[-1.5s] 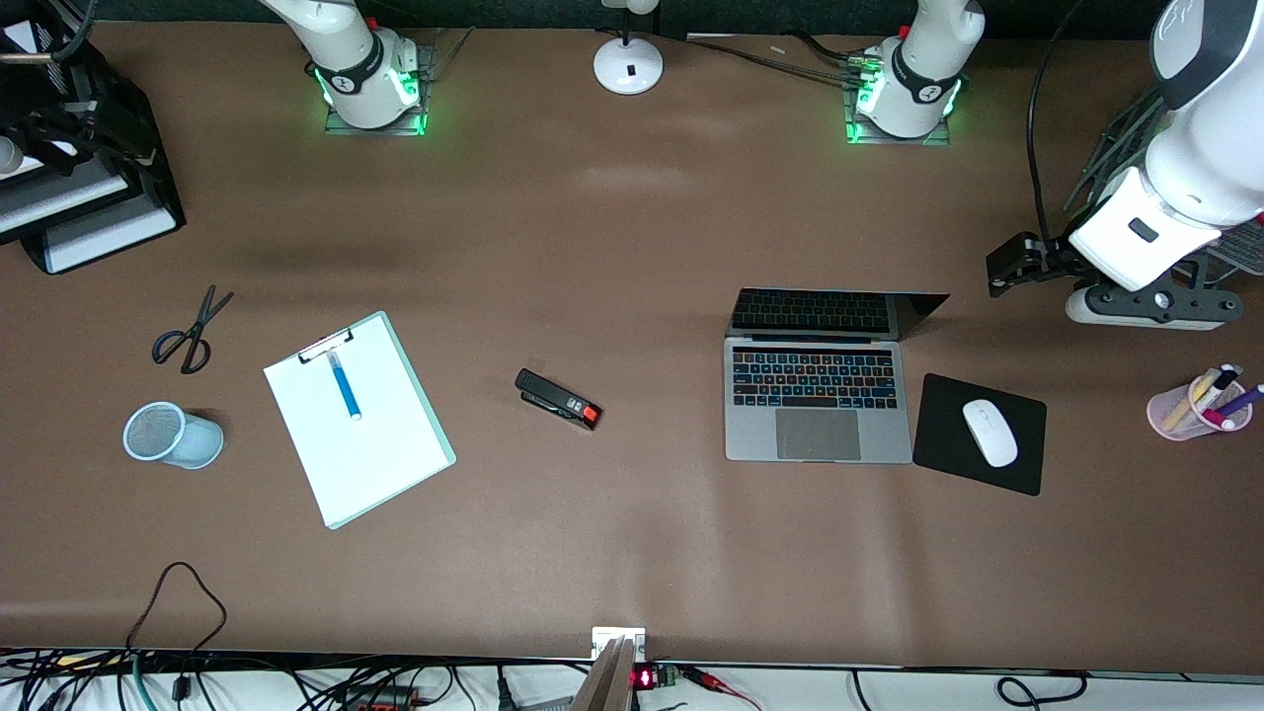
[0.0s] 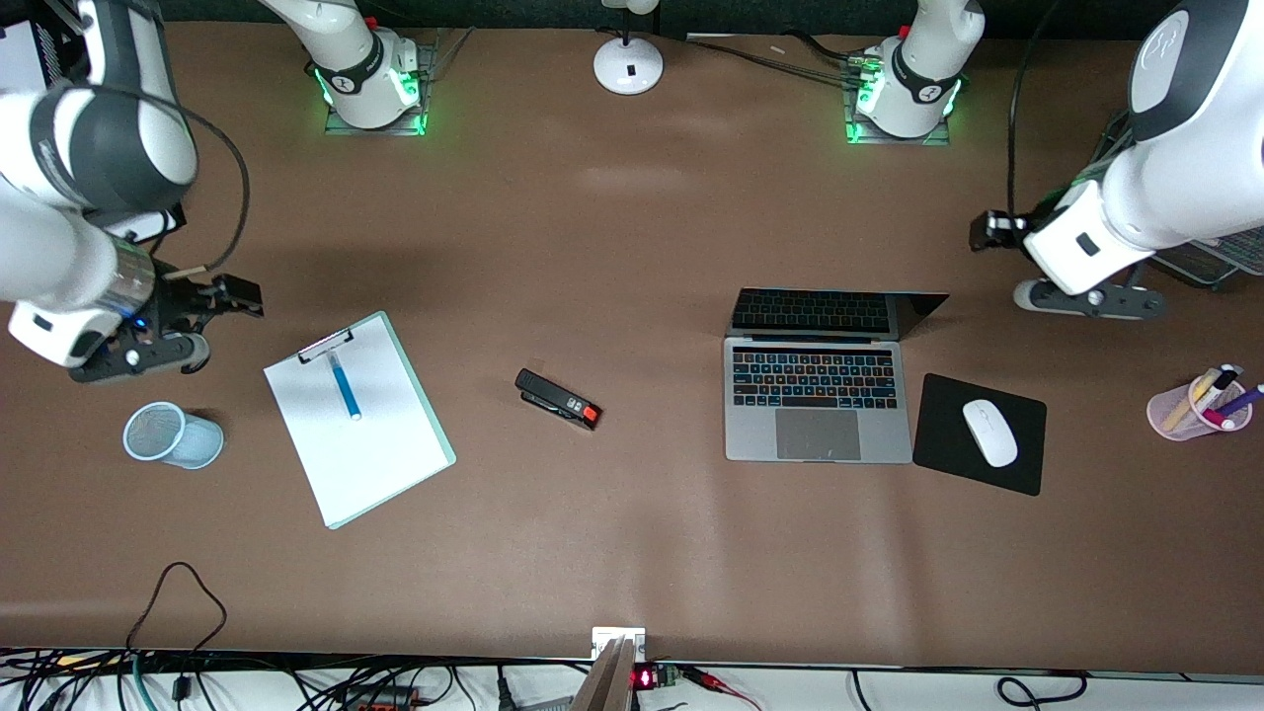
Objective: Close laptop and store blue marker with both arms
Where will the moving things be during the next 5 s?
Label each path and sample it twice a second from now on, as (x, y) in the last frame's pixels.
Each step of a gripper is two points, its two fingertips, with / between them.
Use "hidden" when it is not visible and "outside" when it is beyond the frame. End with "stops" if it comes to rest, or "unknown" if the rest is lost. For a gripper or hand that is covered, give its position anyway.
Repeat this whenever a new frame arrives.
blue marker: (344, 383) (344, 383) (344, 383) (344, 383) (344, 383) hidden hidden (260, 405) (170, 386) (124, 384) (82, 398)
robot's left gripper: (974, 250)/(1030, 254) (919, 205)/(926, 206) (848, 202)/(854, 203) (820, 257)/(825, 258) (831, 320)/(832, 320) (838, 364)/(838, 364) (833, 408)/(834, 409) (823, 443)/(823, 443) (806, 449)/(806, 449) stops
robot's right gripper: (185, 324)/(252, 308) (219, 373)/(281, 352) (264, 401)/(313, 375) (314, 414)/(346, 395) (332, 413)/(356, 398) (342, 415)/(359, 404) (339, 422)/(348, 416) (284, 428)/(294, 422) (224, 407)/(236, 400) (146, 391)/(156, 381) (106, 403)/(116, 390)

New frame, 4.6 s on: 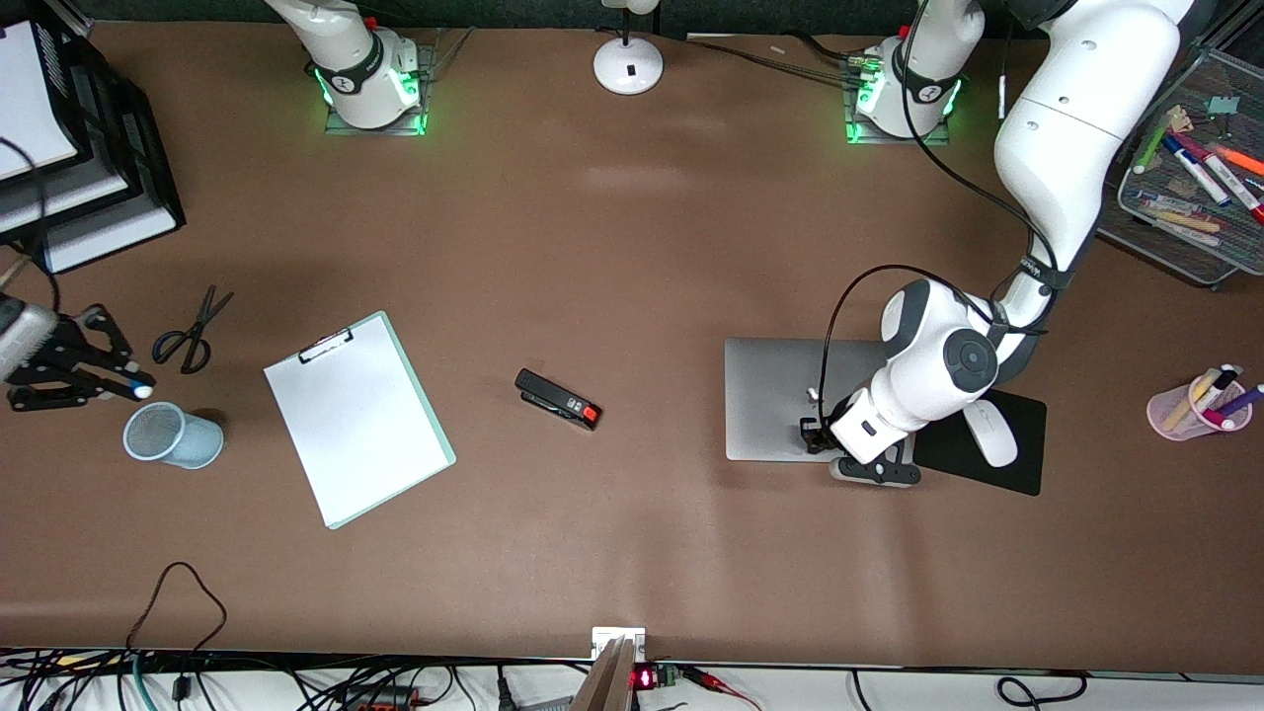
blue marker: (115, 383) (73, 402) (92, 425) (121, 433) (136, 436) (152, 439) (166, 440) stops
robot's left gripper: (808, 451)/(809, 451) (814, 452)/(815, 452) (812, 451)/(813, 451) (836, 438)/(836, 438) (900, 390)/(900, 390) (955, 328)/(957, 329) (949, 306)/(1001, 316) (952, 305)/(1028, 318) (958, 305)/(1035, 319) (1022, 303)/(1099, 313) (1026, 292)/(1103, 301)
robot's right gripper: (135, 393)/(145, 381) (101, 412)/(111, 399) (107, 440)/(116, 428) (130, 444)/(138, 432) (135, 433)/(143, 422) (128, 437)/(149, 397) (112, 426)/(137, 375) (68, 396)/(110, 355) (63, 347)/(125, 320) (77, 270)/(156, 264) (69, 207)/(153, 207)

